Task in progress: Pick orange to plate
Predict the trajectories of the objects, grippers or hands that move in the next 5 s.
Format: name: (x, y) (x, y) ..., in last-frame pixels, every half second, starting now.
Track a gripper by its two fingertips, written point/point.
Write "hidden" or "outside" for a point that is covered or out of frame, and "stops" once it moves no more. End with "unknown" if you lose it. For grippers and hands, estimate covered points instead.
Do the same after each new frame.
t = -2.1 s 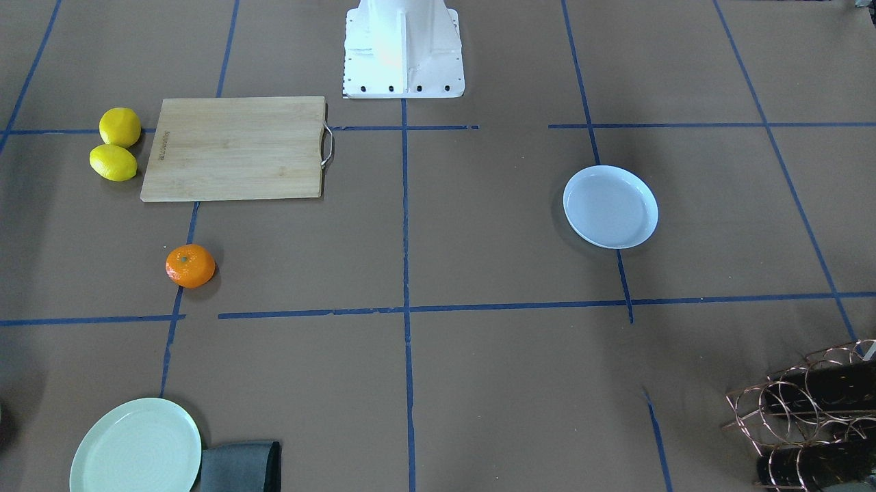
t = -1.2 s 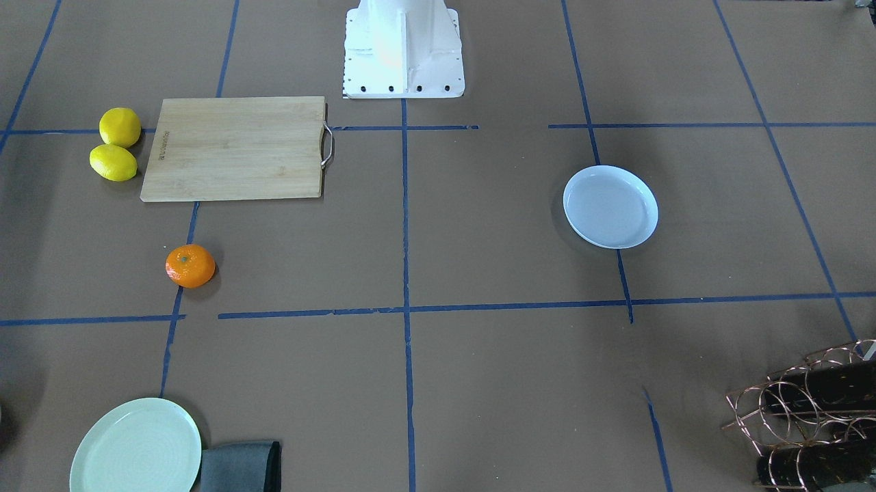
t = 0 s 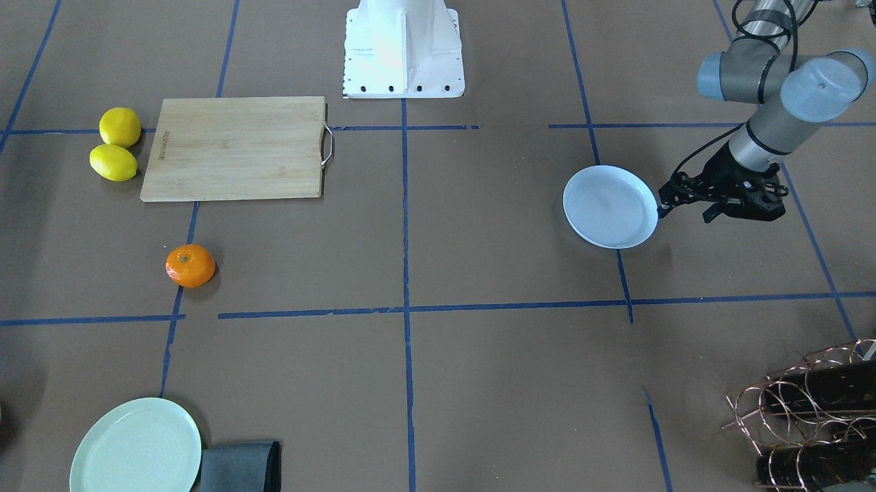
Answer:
pale blue plate: (610, 206) (610, 206) (603, 207) (569, 207) (513, 216) (432, 233) (405, 238) stops
robot's left gripper: (703, 221)/(661, 216) (675, 218)/(635, 215) (663, 218)/(637, 216) (636, 212)/(634, 212) (541, 210)/(540, 210) (456, 225)/(455, 225) (446, 229)/(445, 229) (446, 223)/(435, 224) (457, 225)/(433, 226) stops
robot's right gripper: outside outside outside outside outside outside outside outside (106, 241)/(59, 251) (179, 242)/(132, 245) (200, 250)/(151, 252)

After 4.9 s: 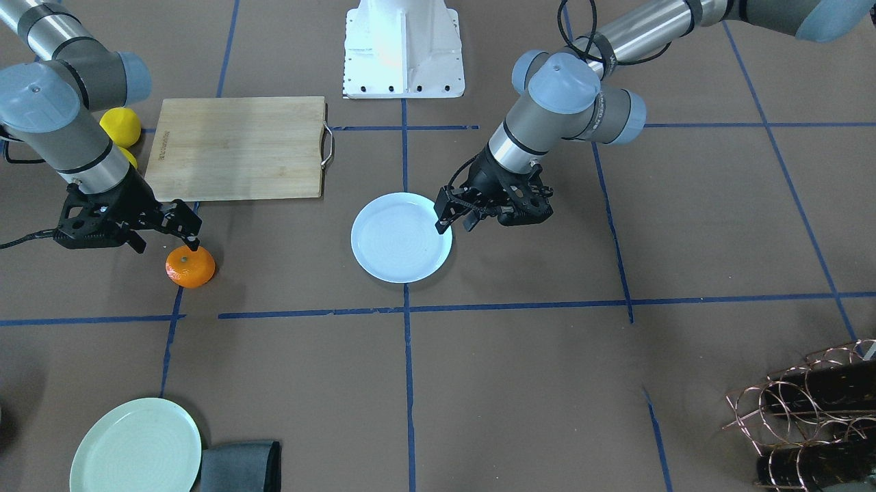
orange: (190, 265) (190, 265) (190, 265) (191, 265) (193, 266) (215, 260) (290, 238) (373, 223) (394, 226) (397, 234) (398, 234)
robot's left gripper: (463, 229)/(438, 231) (463, 229)/(437, 231) (463, 228)/(437, 230) (462, 227)/(436, 229) (461, 226)/(434, 227) (462, 213)/(435, 213) (526, 192)/(500, 188) (606, 197)/(579, 191) stops
robot's right gripper: (195, 248)/(146, 250) (210, 253)/(161, 255) (213, 257)/(164, 259) (215, 265)/(166, 266) (218, 268)/(169, 269) (225, 267)/(185, 269) (307, 244)/(267, 245) (402, 227)/(364, 226) (417, 230)/(380, 228) (418, 241)/(381, 238) (418, 241)/(382, 238)

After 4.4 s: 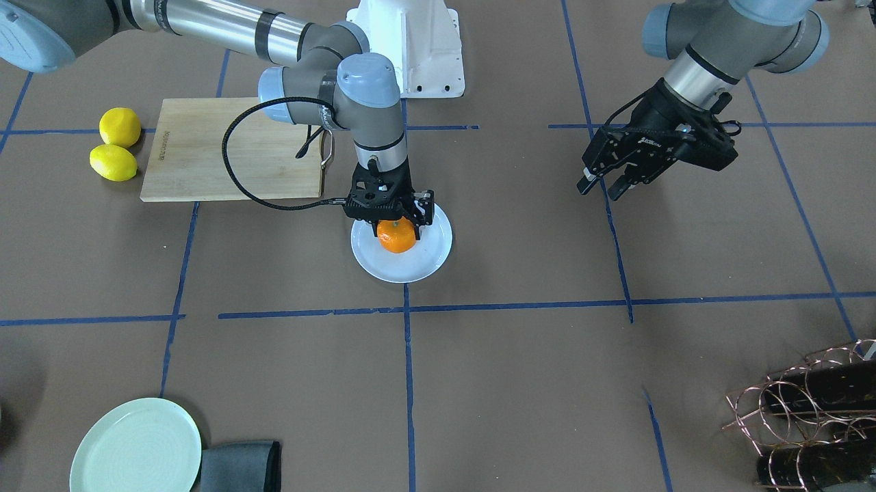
robot's left gripper: (609, 198)/(581, 192) (608, 198)/(579, 191) (608, 197)/(579, 191) (608, 196)/(580, 189) (619, 196)/(590, 189) (692, 203)/(660, 194) (853, 212)/(812, 201) outside outside outside outside
robot's right gripper: (418, 240)/(381, 237) (418, 241)/(382, 238) (419, 241)/(381, 238) (428, 238)/(381, 235) (390, 208)/(340, 206) (262, 198)/(205, 199) (61, 218)/outside outside outside outside outside

